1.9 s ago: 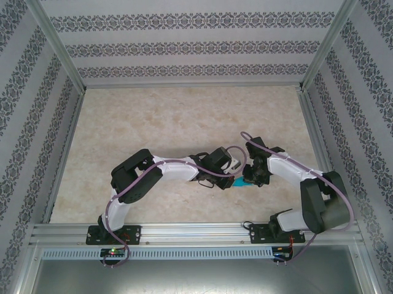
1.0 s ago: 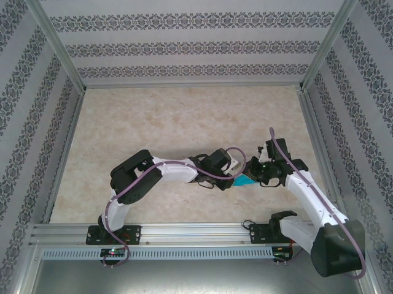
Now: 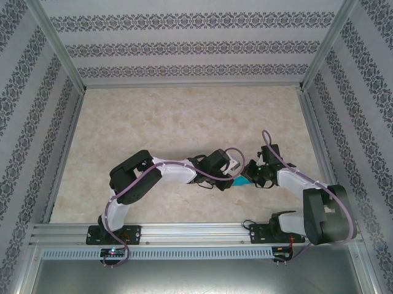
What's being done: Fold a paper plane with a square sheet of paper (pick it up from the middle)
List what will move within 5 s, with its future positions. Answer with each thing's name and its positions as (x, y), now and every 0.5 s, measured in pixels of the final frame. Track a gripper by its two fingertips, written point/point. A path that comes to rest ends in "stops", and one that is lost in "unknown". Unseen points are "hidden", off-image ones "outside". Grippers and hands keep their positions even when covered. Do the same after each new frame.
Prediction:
blue paper plane: (240, 181) (239, 181) (236, 183) (232, 185) (232, 186) (231, 186) (230, 187) (229, 187) (227, 187) (227, 187) (224, 186)
robot's left gripper: (230, 183)/(231, 184) (229, 184)/(230, 184) (224, 187)/(224, 187) (220, 188)/(220, 188) (218, 188)/(219, 189) (214, 189)/(215, 189) (209, 190)/(210, 190) (203, 193)/(203, 193) stops
robot's right gripper: (242, 174)/(243, 174) (245, 173)/(245, 173) (233, 174)/(233, 174) (226, 179)/(226, 179) (226, 181)/(226, 181) (233, 178)/(233, 178) (236, 176)/(236, 176) (237, 175)/(237, 175) (244, 174)/(244, 174) (235, 171)/(236, 172) (218, 187)/(218, 187)

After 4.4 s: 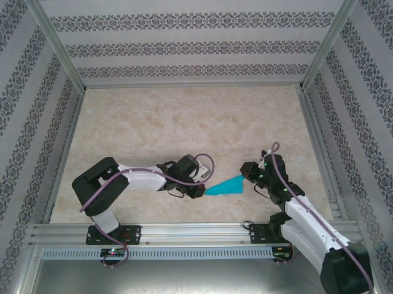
blue paper plane: (227, 187) (225, 186) (222, 186) (220, 185) (215, 184) (215, 183) (220, 183) (224, 182) (227, 181) (228, 180) (230, 179)
robot's left gripper: (203, 193)/(203, 193) (204, 193)/(204, 193) (204, 193)/(204, 193) (199, 194)/(200, 194) (193, 197)/(193, 197) (192, 193)/(192, 193) (203, 190)/(203, 190) (203, 190)/(203, 190) (207, 176)/(213, 180) (214, 179)/(220, 186) (214, 179)/(220, 187)
robot's right gripper: (241, 167)/(242, 167) (219, 185)/(219, 185) (216, 184)/(216, 184) (214, 183)/(214, 183) (213, 183)/(213, 183) (213, 180)/(213, 180) (214, 180)/(214, 180) (222, 178)/(226, 180) (235, 169)/(242, 172) (242, 168)/(249, 174) (244, 168)/(252, 174)

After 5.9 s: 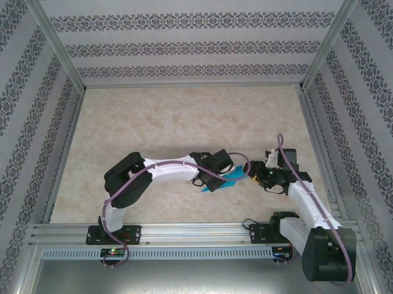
blue paper plane: (227, 178) (224, 176) (220, 172) (221, 171) (222, 170) (223, 168) stops
robot's right gripper: (243, 170)/(250, 176) (236, 171)/(242, 180) (224, 169)/(230, 178) (220, 170)/(226, 178) (220, 167)/(226, 176) (218, 169)/(224, 177) (219, 169)/(226, 177) (218, 173)/(224, 180) (217, 171)/(221, 178) stops

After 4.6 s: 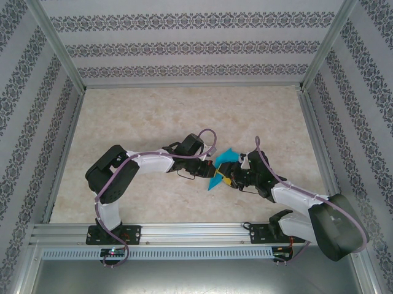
blue paper plane: (223, 167) (224, 167) (225, 167) (225, 167) (221, 169) (217, 172) (214, 174) (212, 174) (211, 173) stops
robot's left gripper: (215, 175)/(216, 175) (216, 175)/(216, 175) (217, 175)/(217, 175) (217, 174)/(218, 175) (208, 170)/(214, 171) (193, 173)/(200, 174) (190, 176)/(197, 177) (188, 177)/(196, 179) (188, 178)/(196, 179) (188, 175)/(196, 176) (165, 147)/(183, 153)
robot's right gripper: (217, 170)/(221, 176) (219, 174)/(222, 179) (220, 176)/(222, 178) (221, 175)/(221, 175) (224, 176)/(224, 176) (220, 181)/(221, 181) (217, 180)/(217, 180) (216, 180)/(217, 179) (213, 180)/(216, 179) (210, 179)/(216, 178) (217, 163)/(229, 161)

